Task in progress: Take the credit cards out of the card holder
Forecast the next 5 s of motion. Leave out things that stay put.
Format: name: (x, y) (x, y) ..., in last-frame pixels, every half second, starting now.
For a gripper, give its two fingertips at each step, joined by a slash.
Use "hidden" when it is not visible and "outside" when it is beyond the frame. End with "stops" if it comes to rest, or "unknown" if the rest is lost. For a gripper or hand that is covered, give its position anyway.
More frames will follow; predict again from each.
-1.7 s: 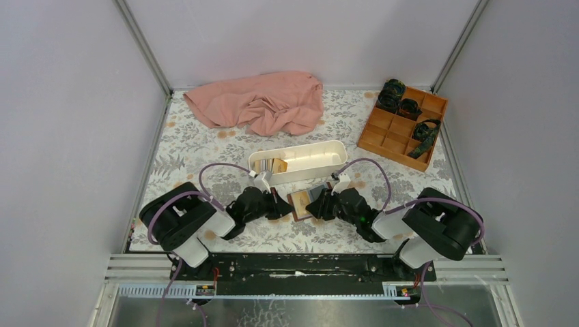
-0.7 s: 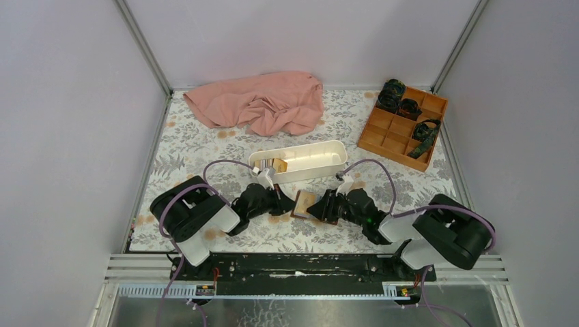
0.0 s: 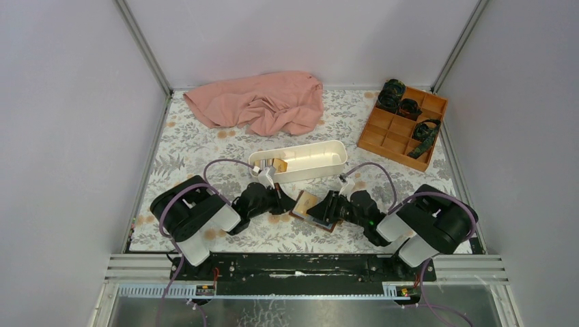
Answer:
brown card holder with blue sleeves: (315, 210) (311, 207) (307, 204) (306, 204) (305, 204) (305, 204) (306, 204) (308, 204) (310, 205) (307, 202) (306, 201)
black credit card: (324, 215) (320, 207) (317, 200) (316, 200) (314, 200) (314, 200) (315, 200) (317, 200) hidden (314, 194) (315, 194)
robot's left gripper: (297, 203)/(297, 203) (298, 209)/(298, 209) (291, 209)/(291, 209) (282, 211)/(286, 211) (287, 212)/(287, 212) (292, 209)/(292, 209) stops
robot's right gripper: (307, 210)/(311, 210) (310, 204)/(316, 204) (311, 204)/(318, 204) (308, 202)/(314, 202) (305, 202)/(312, 202) (304, 202)/(311, 202) (303, 204)/(309, 203) (304, 204)/(310, 203) (305, 205)/(311, 204) (301, 204)/(307, 203) (297, 204)/(302, 203)

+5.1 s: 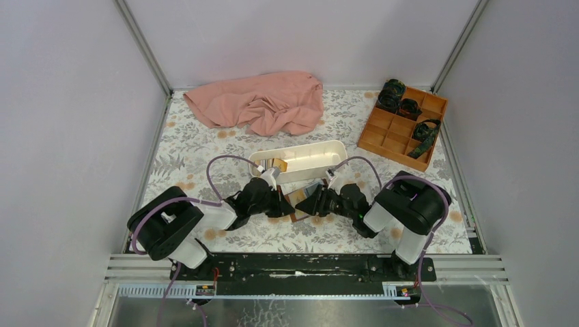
gold credit card: (299, 202) (301, 202) (309, 204) (312, 204) (315, 201) (315, 199) (309, 202) (302, 205) (298, 204) (296, 183) (283, 157)
robot's left gripper: (294, 210)/(294, 210) (294, 210)/(294, 210) (294, 210)/(294, 210) (293, 209)/(293, 209) (293, 209)/(293, 209) (288, 209)/(292, 209) (291, 206)/(295, 209) (294, 209)/(295, 211) (294, 210)/(294, 210) (291, 188)/(291, 188) (280, 155)/(280, 155)
robot's right gripper: (295, 207)/(300, 206) (295, 209)/(299, 209) (300, 211)/(304, 210) (306, 209)/(311, 208) (313, 206)/(313, 206) (322, 199)/(322, 199) (311, 207)/(311, 207) (304, 211)/(304, 211) (303, 213)/(304, 211) (314, 199)/(318, 196) (326, 191)/(333, 189)

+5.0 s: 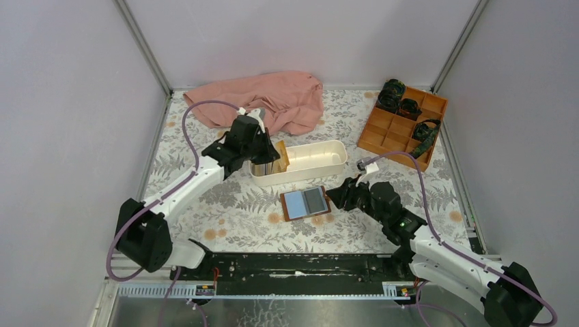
gold credit card: (281, 155) (272, 161) (272, 164) (279, 167) (281, 167) (281, 167) (281, 167) hidden hidden hidden hidden
robot's left gripper: (279, 155)/(279, 155) (266, 160)/(266, 160) (268, 165)/(268, 165) (265, 169)/(274, 166) (272, 159)/(283, 158) (292, 197)/(292, 197) (288, 201)/(288, 201) (292, 197)/(292, 197) stops
robot's right gripper: (327, 191)/(333, 189) (328, 194)/(335, 191) (328, 195)/(335, 192) (327, 195)/(335, 192) (326, 197)/(332, 195) (325, 200)/(328, 198) (320, 204)/(324, 203) (319, 203)/(323, 202) (316, 200)/(319, 199) (306, 196)/(310, 195) (300, 198)/(306, 194)

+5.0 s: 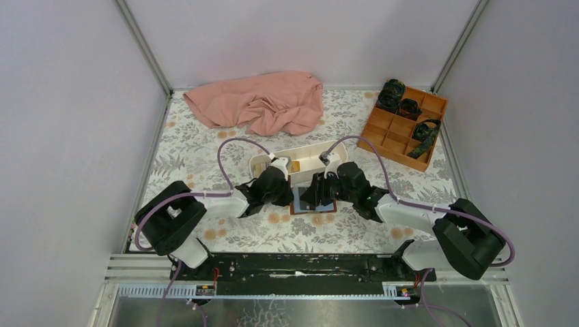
black credit card: (308, 198) (303, 200) (302, 201) (307, 199) (308, 199) (307, 199) (309, 197) (315, 192) (320, 167) (318, 143) (327, 146)
robot's left gripper: (294, 197)/(294, 197) (287, 199)/(287, 199) (295, 205)/(295, 205) (301, 202)/(301, 202) (302, 202)/(302, 202) (302, 202)/(302, 202) (302, 201)/(302, 201) (302, 201)/(303, 201) (297, 195)/(302, 196) (288, 192)/(292, 193) (278, 190)/(282, 191)
robot's right gripper: (301, 197)/(307, 194) (306, 196)/(312, 195) (306, 197)/(314, 195) (309, 196)/(318, 195) (310, 198)/(317, 197) (311, 198)/(312, 197) (312, 196)/(312, 196) (319, 191)/(319, 191) (325, 169)/(325, 169) (320, 139)/(320, 139) (329, 141)/(329, 141)

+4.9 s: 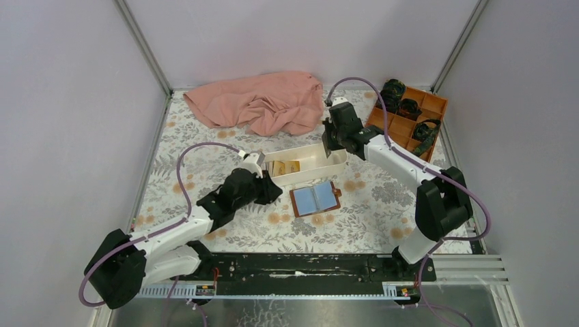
black credit card: (327, 145) (327, 147) (329, 147) (329, 141) (329, 142) (327, 151) (324, 155) (321, 161) stops
robot's left gripper: (278, 190)/(282, 190) (277, 190)/(282, 191) (276, 191)/(281, 192) (277, 193)/(282, 194) (277, 194)/(282, 195) (277, 195)/(282, 195) (277, 195)/(282, 195) (278, 196)/(282, 196) (290, 207)/(290, 207) (297, 209)/(297, 209) (298, 212)/(298, 212)
robot's right gripper: (328, 141)/(328, 141) (329, 145)/(329, 145) (330, 147)/(330, 147) (331, 129)/(331, 129) (330, 143)/(330, 143) (329, 150)/(329, 150) (329, 154)/(329, 154) (328, 148)/(339, 143) (331, 193)/(339, 189) (333, 197)/(337, 196) (331, 201)/(333, 200)

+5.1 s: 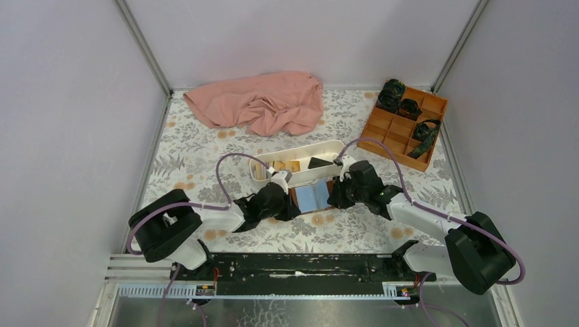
robot's left gripper: (300, 212)/(300, 212) (301, 212)/(301, 212) (302, 211)/(302, 211) (299, 203)/(301, 204) (296, 202)/(303, 203) (300, 203)/(308, 203) (304, 203)/(311, 203) (316, 197)/(322, 198) (309, 185)/(324, 187) (294, 200)/(294, 200) (294, 205)/(294, 205)
robot's right gripper: (328, 201)/(329, 200) (320, 202)/(321, 201) (320, 193)/(323, 191) (324, 203)/(327, 202) (329, 203)/(331, 202) (328, 203)/(331, 202) (327, 202)/(330, 201) (326, 201)/(329, 201) (332, 188)/(347, 185) (341, 198)/(353, 197) (332, 199)/(340, 198)

